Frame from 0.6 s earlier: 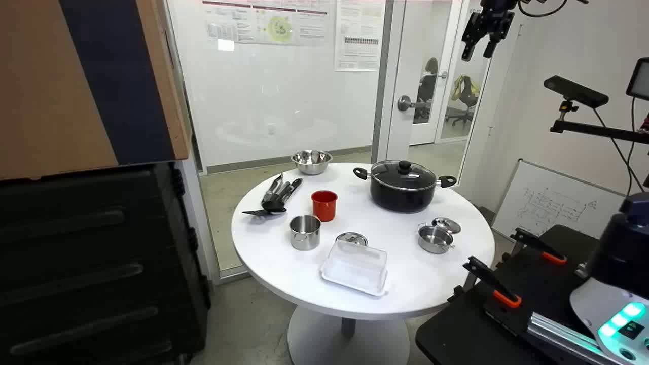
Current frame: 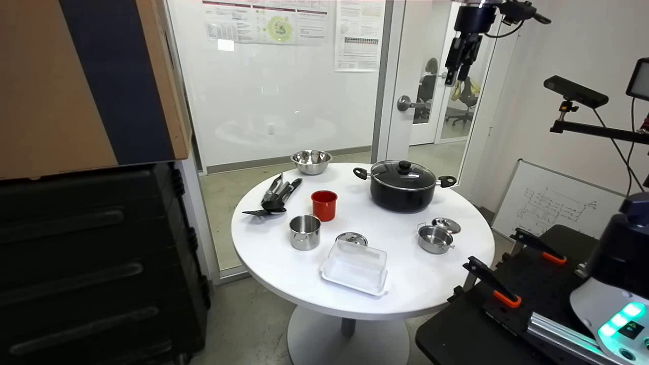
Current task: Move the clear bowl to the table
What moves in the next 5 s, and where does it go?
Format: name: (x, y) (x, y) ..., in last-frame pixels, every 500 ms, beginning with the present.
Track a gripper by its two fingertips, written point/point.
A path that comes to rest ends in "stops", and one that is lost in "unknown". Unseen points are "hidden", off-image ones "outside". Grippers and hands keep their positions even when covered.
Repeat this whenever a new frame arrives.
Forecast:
gripper: (462, 78)/(450, 85) (434, 127)/(435, 139) (432, 150)/(443, 166) (432, 158)/(443, 175) (409, 197)/(421, 217) (383, 220)/(391, 244) (376, 223)/(380, 247) (378, 228)/(380, 251) (369, 239)/(370, 262) (359, 244)/(360, 267) (356, 244)/(356, 267)

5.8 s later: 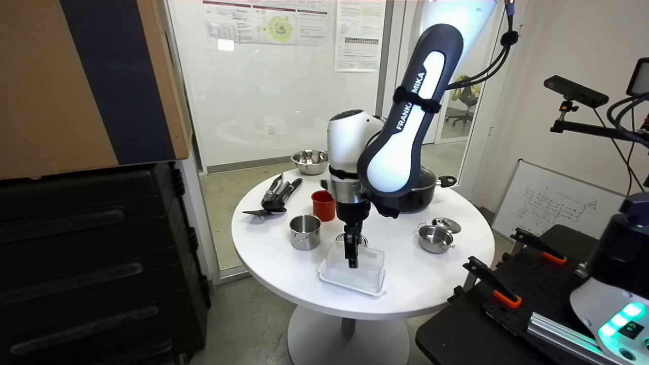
clear plastic bowl: (353, 267) (353, 267) (354, 266) (356, 264) (359, 263) (373, 231) (384, 209) (383, 206) (379, 213) (376, 217) (375, 221)
gripper: (356, 244)/(353, 266) (358, 246)/(354, 269) (362, 249)/(357, 272) (363, 251)/(358, 272) (367, 249)/(365, 270) (383, 220)/(376, 235) (397, 199)/(387, 210) (394, 198)/(382, 207) (390, 205)/(376, 214) (388, 211)/(374, 220) (387, 212)/(371, 222)

